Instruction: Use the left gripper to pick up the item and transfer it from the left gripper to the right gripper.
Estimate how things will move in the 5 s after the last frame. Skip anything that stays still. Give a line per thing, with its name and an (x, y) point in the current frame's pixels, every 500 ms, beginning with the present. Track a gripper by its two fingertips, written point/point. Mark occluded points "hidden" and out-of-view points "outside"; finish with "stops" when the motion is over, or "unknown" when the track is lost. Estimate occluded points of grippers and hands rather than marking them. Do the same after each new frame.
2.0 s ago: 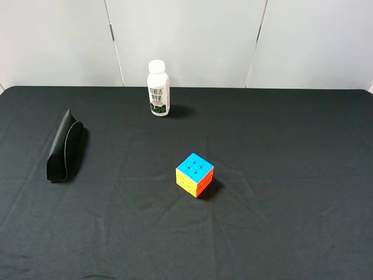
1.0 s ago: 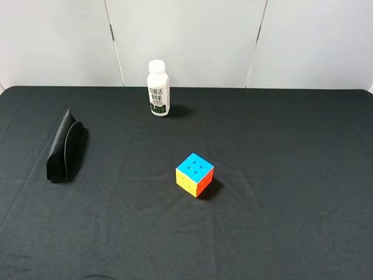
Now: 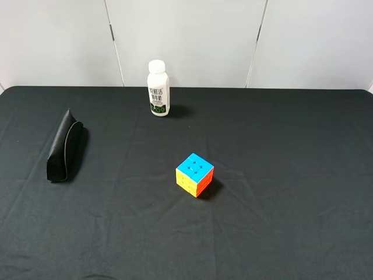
black leather glasses case: (65, 148) (65, 148) (65, 148) (65, 148) (65, 148) (64, 148) (63, 148) (58, 143) (45, 135) (24, 126) (23, 120)
left gripper: outside outside (29, 141)/(0, 160) (66, 150)/(16, 163) (83, 161)/(33, 170) (80, 164)/(43, 170) (72, 162)/(52, 165) (66, 157)/(48, 160) (54, 149)/(35, 152) (29, 142)/(12, 143) (21, 140)/(6, 136)

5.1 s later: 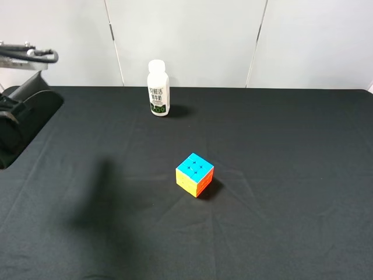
black leather glasses case: (24, 119) (40, 115) (81, 105) (111, 107) (137, 111) (163, 116) (167, 112) (167, 111) (167, 111) (167, 112) (167, 115)
left gripper: (20, 140)/(6, 135) (32, 139)/(18, 132) (67, 133)/(56, 125) (91, 133)/(83, 122) (111, 134)/(106, 120) (131, 135)/(128, 118) (135, 130)/(133, 114) (135, 130)/(133, 113) (136, 129)/(133, 113) (136, 129)/(133, 113) (135, 133)/(133, 116)
right gripper: outside outside outside outside outside (205, 122)/(237, 85) (190, 121)/(217, 79) (181, 126)/(207, 82) (169, 132)/(194, 87) (160, 136)/(181, 93) (163, 119)/(171, 103)

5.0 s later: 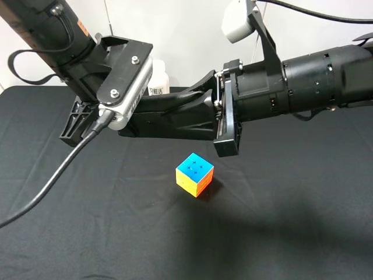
black leather glasses case: (167, 116) (171, 112) (172, 112) (173, 111) (173, 111) (175, 110) (177, 108) (180, 107) (184, 106) (200, 99) (258, 84)
left gripper: (135, 133)/(132, 117) (139, 130)/(140, 109) (147, 133)/(150, 102) (134, 117)/(135, 93) (78, 107)/(65, 81) outside outside outside outside outside outside
right gripper: (163, 119)/(171, 103) (166, 115)/(174, 100) (168, 114)/(176, 99) (169, 113)/(178, 98) (170, 113)/(178, 98) (172, 112)/(180, 97) (174, 110)/(183, 96) (176, 108)/(185, 95) (179, 106)/(188, 93) (191, 100)/(201, 88) (249, 86)/(260, 78)

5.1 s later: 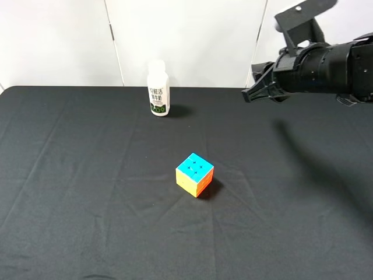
black leather glasses case: (274, 80) (281, 98) (278, 110) (270, 135) (255, 166) stops
right gripper: (265, 82)/(277, 75) (273, 100)/(284, 92) (270, 114)/(280, 103) (267, 121)/(282, 109) (259, 120)/(283, 106) (261, 108)/(283, 96) (270, 91)/(294, 80) (283, 86)/(312, 72) outside outside outside

